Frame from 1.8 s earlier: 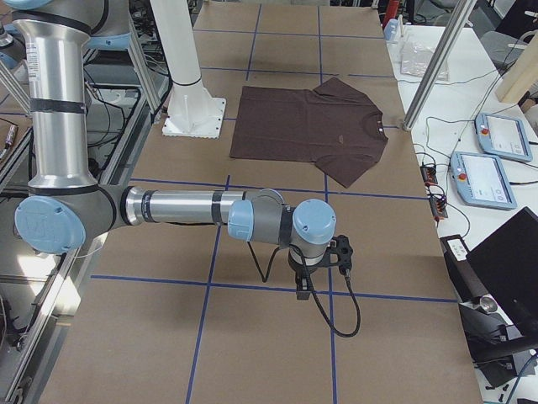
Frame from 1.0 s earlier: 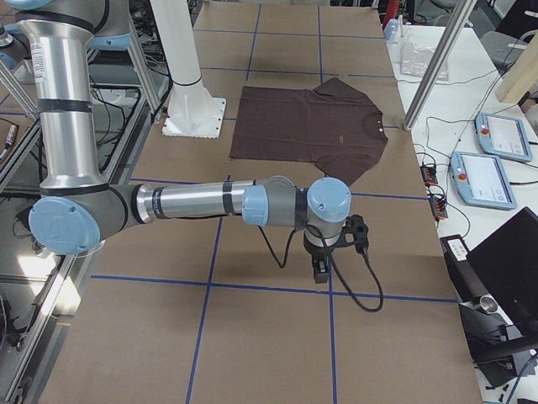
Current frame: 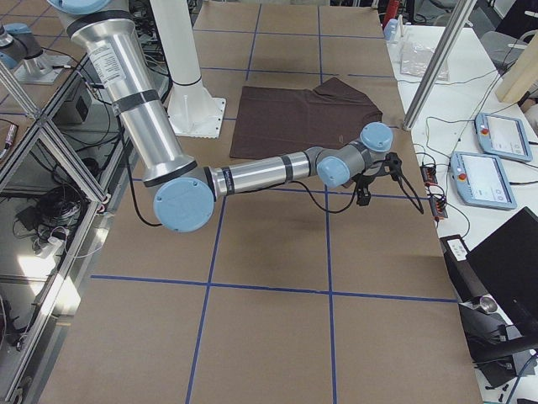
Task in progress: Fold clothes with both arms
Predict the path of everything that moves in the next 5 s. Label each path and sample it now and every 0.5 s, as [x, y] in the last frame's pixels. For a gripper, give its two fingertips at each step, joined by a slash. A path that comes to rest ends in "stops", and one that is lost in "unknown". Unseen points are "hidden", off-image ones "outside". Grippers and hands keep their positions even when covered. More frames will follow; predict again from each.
robot's left gripper: outside outside outside outside outside outside outside outside outside outside outside/[335, 2]
robot's right gripper: [354, 181]/[359, 204] [355, 163]/[359, 181] [352, 167]/[355, 184] [347, 170]/[350, 187] [345, 174]/[348, 189] [346, 179]/[347, 187] [349, 176]/[349, 176] [354, 150]/[354, 151] [352, 127]/[352, 127] [348, 124]/[348, 125] [349, 119]/[352, 131]

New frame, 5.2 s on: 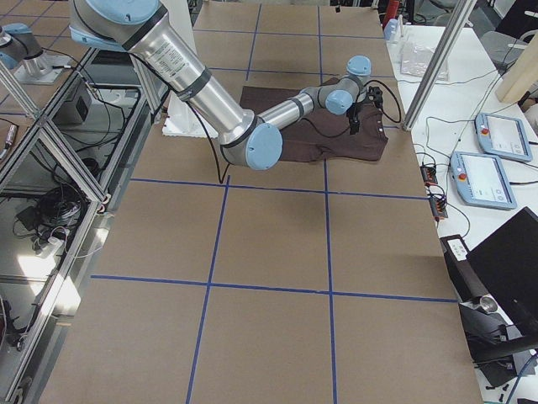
robot's left gripper: [340, 4]/[337, 12] [336, 42]/[336, 50] [336, 65]/[338, 73] [334, 72]/[336, 80] [332, 74]/[334, 82] [332, 75]/[333, 83] [332, 76]/[333, 83] [334, 78]/[334, 82] [335, 81]/[335, 82] [342, 83]/[342, 83] [343, 94]/[343, 94]
robot's right gripper: [348, 119]/[352, 133] [340, 125]/[341, 142] [336, 128]/[336, 145] [335, 128]/[336, 145] [334, 128]/[335, 145] [334, 128]/[335, 145] [334, 128]/[335, 145] [334, 128]/[335, 146] stops

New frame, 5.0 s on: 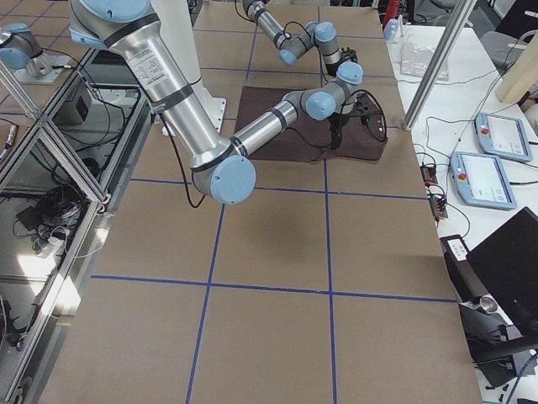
robot's left gripper: [342, 94]/[342, 95] [340, 101]/[340, 101] [340, 99]/[342, 104] [333, 91]/[335, 101] [317, 72]/[316, 82] [310, 68]/[308, 77] [309, 68]/[307, 77] [309, 68]/[308, 77] [309, 67]/[307, 77] [308, 67]/[307, 77] [283, 68]/[284, 77]
robot's right gripper: [332, 131]/[333, 149] [331, 132]/[332, 150] [331, 132]/[332, 150] [322, 132]/[322, 149] [284, 135]/[280, 151] [247, 139]/[242, 154] [237, 144]/[231, 159] [236, 147]/[230, 160] [232, 153]/[231, 157] [235, 153]/[235, 153] [239, 145]/[239, 145]

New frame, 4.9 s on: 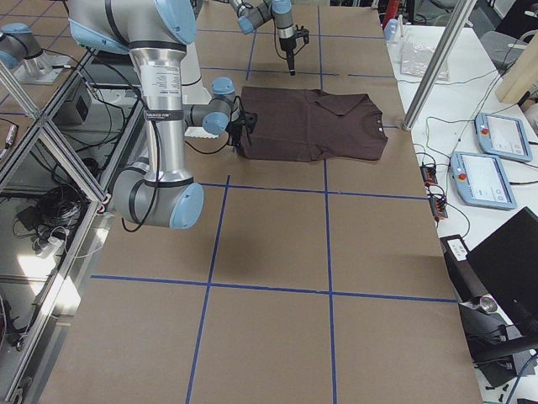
dark brown T-shirt: [308, 125] [309, 125] [309, 125] [309, 125] [309, 125] [309, 124] [310, 123] [307, 121] [295, 119] [285, 120] [297, 120]
robot's left gripper: [292, 67]/[292, 76] [258, 77]/[261, 86] [247, 81]/[250, 90] [242, 83]/[245, 92] [242, 84]/[245, 92] [243, 87]/[244, 91] [244, 89]/[244, 89] [242, 80]/[242, 80] [227, 70]/[227, 70] [223, 64]/[223, 65] [250, 61]/[250, 61]
robot's right gripper: [239, 147]/[238, 148] [240, 139]/[240, 139] [242, 136]/[242, 137] [243, 136]/[243, 137] [244, 136]/[244, 136] [245, 136]/[245, 136] [246, 136]/[246, 136] [244, 135]/[244, 135] [221, 128]/[221, 128] [222, 124]/[221, 125] [260, 121]/[260, 122]

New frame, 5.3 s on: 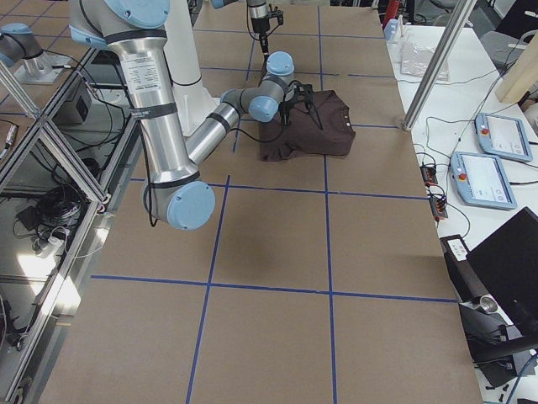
dark brown T-shirt: [304, 120] [310, 120] [314, 121] stops
robot's left gripper: [267, 60]/[267, 60] [294, 65]/[294, 66] [315, 72]/[315, 72] [326, 75]/[327, 75] [330, 76]/[330, 76] [330, 77]/[331, 78] [329, 73]/[332, 81] [329, 69]/[331, 79] stops
robot's right gripper: [287, 122]/[287, 123] [317, 128]/[317, 129] [335, 136]/[335, 136] [343, 135]/[343, 135] [347, 139]/[347, 139] [347, 140]/[347, 140] [347, 134]/[347, 145] [317, 134]/[316, 151] [294, 142]/[292, 159] [288, 146]/[286, 162] [287, 151]/[286, 159]

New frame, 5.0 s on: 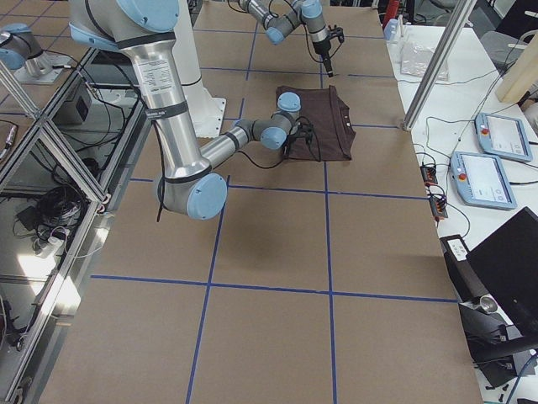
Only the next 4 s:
dark brown T-shirt: [315, 124] [304, 131] [294, 137] [279, 142] [265, 146] [254, 150] stops
robot's left gripper: [328, 67]/[331, 77] [328, 68]/[330, 77] [326, 70]/[328, 80] [322, 73]/[324, 82] [295, 80]/[299, 88] [261, 97]/[266, 105] [257, 102]/[261, 109] [260, 106]/[260, 107] [266, 104]/[266, 105]
robot's right gripper: [287, 152]/[286, 159] [283, 157]/[283, 157] [246, 159]/[246, 159] [200, 153]/[200, 154] [218, 136]/[214, 152] [247, 116]/[242, 136] [252, 113]/[248, 132] stops

